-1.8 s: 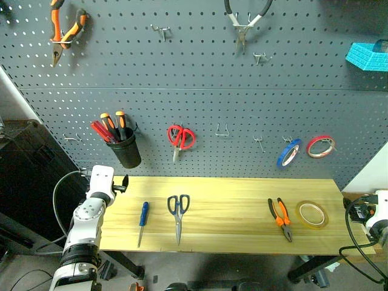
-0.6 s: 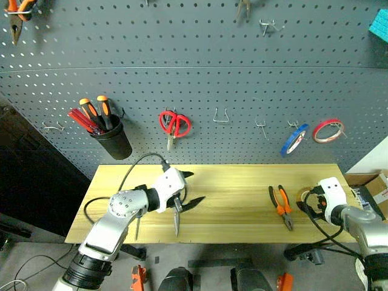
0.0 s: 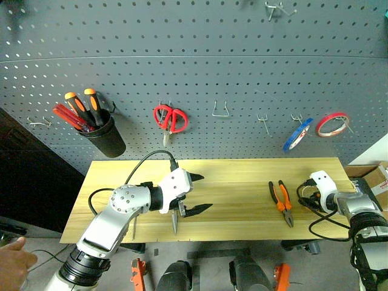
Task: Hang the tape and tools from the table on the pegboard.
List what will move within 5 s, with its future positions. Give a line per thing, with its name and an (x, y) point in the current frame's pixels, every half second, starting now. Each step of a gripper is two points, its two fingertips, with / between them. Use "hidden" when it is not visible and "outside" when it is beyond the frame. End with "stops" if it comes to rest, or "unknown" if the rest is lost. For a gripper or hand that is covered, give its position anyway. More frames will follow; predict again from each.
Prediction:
yellow tape roll: (313, 196) (326, 199) (300, 151) (281, 131) (272, 130) (263, 128) (259, 129) (256, 130) (261, 131) stops
orange and black pliers: (283, 202) (289, 206) (286, 205) (284, 204) (283, 202) (281, 200) (266, 183) (241, 156) (226, 112) (219, 98) (224, 98)
blue tape roll: (298, 135) (308, 136) (303, 135) (301, 134) (299, 132) (297, 131) (296, 131) (292, 132) (296, 134) stops
left gripper: (204, 177)/(213, 204) (206, 172)/(216, 199) (208, 164)/(219, 192) (207, 161)/(218, 189) (203, 165)/(212, 192) (198, 168)/(205, 195) (187, 164)/(197, 188) (170, 156)/(185, 175) (166, 146)/(185, 163) (170, 139)/(189, 156) (167, 143)/(187, 157)
right gripper: (299, 200)/(314, 193) (318, 204)/(323, 201) (282, 163)/(287, 158) (266, 154)/(273, 150) (269, 177)/(281, 172) (272, 199)/(288, 194) (259, 186)/(272, 183) (236, 159)/(244, 157) (221, 120)/(230, 117) (214, 106)/(224, 103) (210, 120)/(226, 113)

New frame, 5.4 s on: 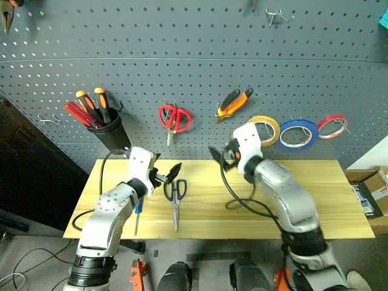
blue-handled scissors: (175, 201) (174, 200) (172, 199) (170, 198) (172, 154) (173, 137) (173, 128) (173, 128) (173, 127) (171, 127) (176, 127)
blue screwdriver: (138, 211) (138, 211) (138, 211) (138, 211) (139, 210) (138, 210) (137, 211) (137, 211) (137, 211) (133, 199) (98, 91)
left gripper: (161, 153)/(182, 162) (155, 176)/(174, 181) (160, 190)/(172, 193) (165, 204)/(169, 206) (162, 164)/(168, 166) (157, 156)/(170, 159) (150, 157)/(173, 161) (134, 184)/(155, 186) (132, 196)/(146, 198) (131, 192)/(137, 194) (91, 79)/(105, 83)
right gripper: (209, 146)/(233, 135) (209, 177)/(229, 161) (209, 187)/(227, 170) (210, 198)/(226, 179) (213, 185)/(230, 162) (211, 178)/(229, 154) (208, 172)/(227, 149) (199, 188)/(217, 167) (190, 193)/(208, 172) (189, 196)/(206, 173) (186, 185)/(202, 158)

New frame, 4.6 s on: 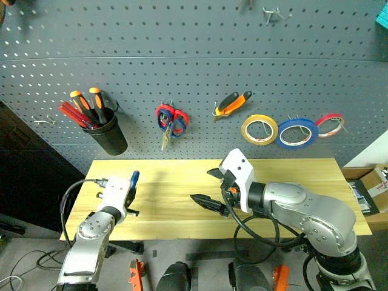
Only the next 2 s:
yellow tape roll: (259, 130) (264, 131) (266, 131) (266, 131) (266, 137)
orange and black pliers: (232, 105) (237, 106) (238, 106) (238, 106) (239, 112)
blue-handled scissors: (170, 127) (177, 127) (178, 127) (178, 127) (181, 132)
blue screwdriver: (130, 194) (90, 65) (99, 93) hidden (118, 125)
blue tape roll: (296, 133) (302, 135) (303, 135) (302, 135) (300, 142)
left gripper: (129, 187)/(135, 189) (82, 52)/(97, 56) (92, 84)/(105, 84) (99, 75)/(125, 79) (118, 149)/(144, 152)
right gripper: (190, 195)/(206, 172) (185, 182)/(201, 155) (182, 166)/(200, 139) (195, 173)/(212, 147) (224, 182)/(243, 166)

